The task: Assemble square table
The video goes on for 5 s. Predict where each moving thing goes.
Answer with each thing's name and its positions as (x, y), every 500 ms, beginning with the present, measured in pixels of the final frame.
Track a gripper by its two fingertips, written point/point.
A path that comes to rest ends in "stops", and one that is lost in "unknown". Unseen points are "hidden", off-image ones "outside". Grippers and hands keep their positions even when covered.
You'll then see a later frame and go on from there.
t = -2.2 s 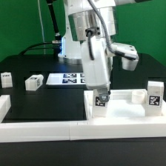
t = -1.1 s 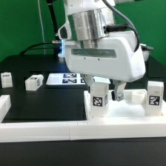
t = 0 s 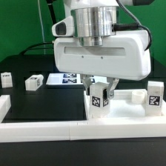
gripper: (94, 96)/(106, 98) (95, 95)/(100, 99) (103, 95)/(99, 100) (102, 93)/(100, 103) (94, 94)/(109, 102) (87, 96)/(116, 99) (95, 96)/(107, 98) (98, 95)/(105, 99) (104, 95)/(102, 100) (102, 95)/(98, 100) (106, 90)/(97, 101)

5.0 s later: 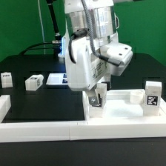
gripper: (106, 90)/(97, 101) (122, 72)/(116, 83) (122, 73)/(117, 84) (122, 74)/(116, 84) (128, 71)/(125, 78) (129, 72)/(127, 80) (116, 72)/(122, 81) (116, 71)/(122, 82) (115, 73)/(123, 86) (115, 82)/(121, 91) (115, 84)/(122, 93)

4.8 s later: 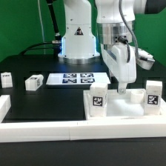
white square tabletop: (123, 108) (123, 108) (123, 107) (122, 107) (121, 107) (116, 106) (101, 104) (95, 100) (100, 100) (92, 98) (94, 98)
white table leg: (99, 101) (99, 101) (99, 100) (99, 100) (99, 101) (98, 101) (97, 100) (116, 94) (125, 90) (122, 83) (124, 79)
white table leg: (153, 99) (153, 99) (153, 98) (153, 98) (152, 98) (148, 96) (134, 88) (125, 79) (116, 76) (98, 74) (85, 74)
gripper: (115, 84)/(122, 93) (111, 90)/(117, 100) (112, 93)/(117, 101) (113, 96)/(114, 97) (113, 96)/(113, 97) (102, 97)/(103, 97) (80, 96)/(81, 97) (67, 97)/(69, 97) (66, 100)/(68, 100) (60, 102)/(62, 102) (71, 106)/(73, 106)

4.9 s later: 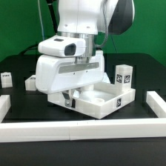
white square tabletop: (92, 98) (99, 99) (102, 100) (114, 100) (121, 104) (121, 106) (120, 106) stops
white table leg: (123, 79) (127, 79) (125, 78) (134, 78) (137, 80) hidden hidden hidden (138, 81) stops
white table leg: (87, 74) (76, 75) (81, 77) (91, 78) (94, 80) stops
gripper: (73, 106)/(74, 106) (80, 108)/(81, 108) (101, 113)/(102, 112) (110, 113)/(110, 112) (124, 116)/(124, 115) (122, 123)/(122, 122) (120, 125)/(117, 113) (119, 126)/(116, 112) (108, 99)/(107, 88) (66, 79)/(77, 71) (61, 83)/(81, 78)

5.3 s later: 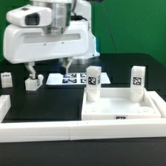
white table leg: (34, 82) (34, 82) (34, 82) (34, 82) (34, 82) (34, 83) (34, 83) (34, 83) (34, 81) (33, 75) (40, 58)
gripper: (37, 79)/(61, 75) (30, 79)/(56, 77) (16, 75)/(41, 76) (15, 76)/(38, 77) (16, 77)/(37, 76) (21, 80)/(40, 80) (20, 82)/(39, 83) (23, 83)/(41, 84) (28, 83)/(36, 84) (26, 78)/(35, 78) (32, 60)/(42, 59)

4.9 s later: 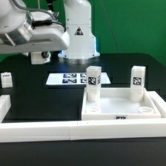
white table leg: (40, 57) (52, 53) (80, 43) (99, 50) (122, 65) (142, 79) (148, 86) (145, 86) (148, 87) (151, 89) (151, 93)
gripper: (33, 56)/(43, 56) (36, 58)/(46, 57) (81, 33)/(95, 33) (88, 38)/(102, 37) (126, 57)/(142, 56) (136, 67)/(151, 67) (144, 74)/(159, 75) (140, 73)/(155, 74) (143, 75)/(157, 76) (145, 77)/(159, 78) (146, 81)/(160, 81)

